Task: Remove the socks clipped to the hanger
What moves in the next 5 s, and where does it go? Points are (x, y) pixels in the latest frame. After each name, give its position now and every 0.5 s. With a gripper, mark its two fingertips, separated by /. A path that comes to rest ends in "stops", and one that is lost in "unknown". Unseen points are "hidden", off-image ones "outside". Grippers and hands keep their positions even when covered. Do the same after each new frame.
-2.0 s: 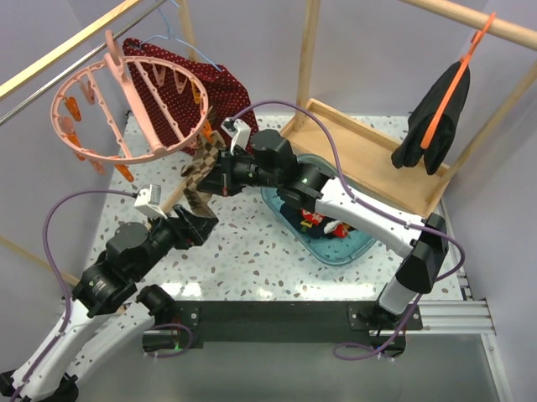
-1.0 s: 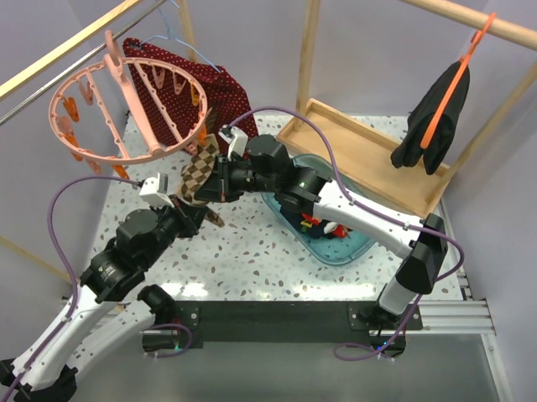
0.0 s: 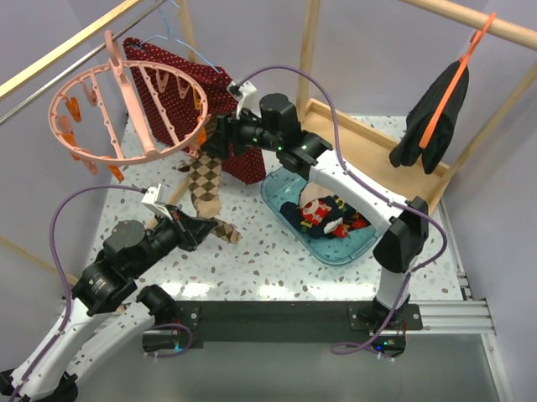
brown checkered sock: (207, 190) (209, 191) (208, 192) (223, 230) (224, 231) (225, 233) (227, 238) (230, 237) (245, 225) (315, 198) (336, 198)
brown striped sock: (202, 143) (202, 143) (200, 143) (200, 143) (209, 141) (216, 140) (204, 145) stops
robot's left gripper: (215, 221)/(215, 221) (218, 222)/(218, 222) (219, 221)/(219, 222) (219, 223)/(219, 223) (220, 223)/(220, 223) (223, 226)/(223, 226) (226, 230)/(226, 230) (227, 232)/(227, 232) (217, 230)/(231, 236) (213, 229)/(227, 234) (211, 231)/(225, 236)
robot's right gripper: (202, 147)/(215, 138) (193, 137)/(201, 131) (189, 136)/(197, 130) (191, 131)/(195, 129) (192, 152)/(209, 139) (229, 196)/(242, 175) (226, 232)/(228, 215) (219, 221)/(219, 220) (238, 205)/(238, 205) (323, 166)/(323, 166) (280, 173)/(300, 166)

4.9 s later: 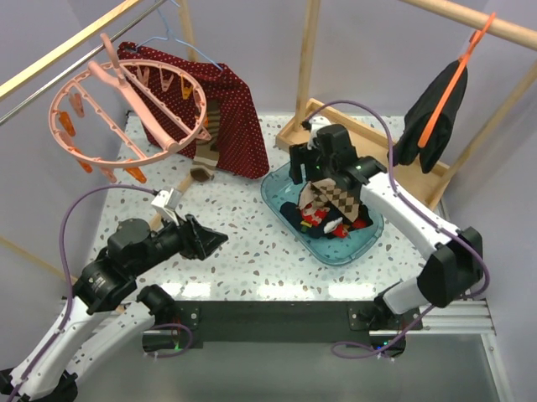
brown striped sock: (206, 142) (206, 142) (208, 141) (208, 141) (211, 141) (208, 151) (218, 172) (221, 178) (221, 183) (219, 184) (214, 193)
robot's left gripper: (212, 230)/(226, 235) (196, 232)/(211, 236) (170, 233)/(187, 236) (167, 237)/(184, 240) (169, 240)/(186, 243) (175, 238)/(194, 240) (199, 230)/(218, 232) (203, 224)/(225, 227) (219, 225)/(229, 227) (223, 229)/(223, 229) (221, 234)/(221, 234)
robot's right gripper: (290, 174)/(311, 167) (208, 165)/(230, 156) (194, 160)/(218, 155) (197, 161)/(223, 156) (205, 157)/(205, 157) (205, 166)/(205, 166) (211, 196)/(211, 196) (215, 204)/(216, 204) (212, 210)/(212, 210) (209, 208)/(218, 205) (214, 152)/(229, 142)

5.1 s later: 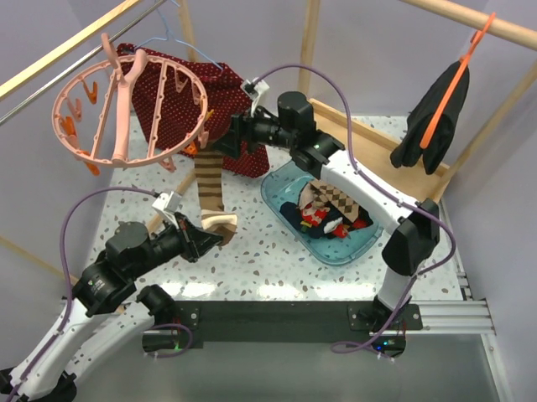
brown striped sock: (212, 195) (212, 198) (213, 210) (224, 258) (227, 243) (231, 257) (234, 252) (249, 233) (292, 188) (308, 190) (305, 193)
robot's left gripper: (221, 235)/(221, 235) (220, 238)/(220, 238) (220, 239)/(220, 239) (220, 240)/(220, 240) (225, 240)/(225, 240) (229, 241)/(229, 241) (232, 240)/(232, 240) (227, 236)/(238, 242) (225, 236)/(237, 241) (222, 238)/(235, 244) (225, 241)/(237, 245)
robot's right gripper: (211, 147)/(224, 136) (194, 150)/(199, 139) (192, 142)/(193, 137) (194, 145)/(197, 138) (225, 186)/(237, 170) (244, 227)/(246, 207) (237, 233)/(237, 230) (257, 212)/(257, 212) (305, 155)/(305, 155) (292, 163)/(316, 155) (284, 212)/(306, 205)

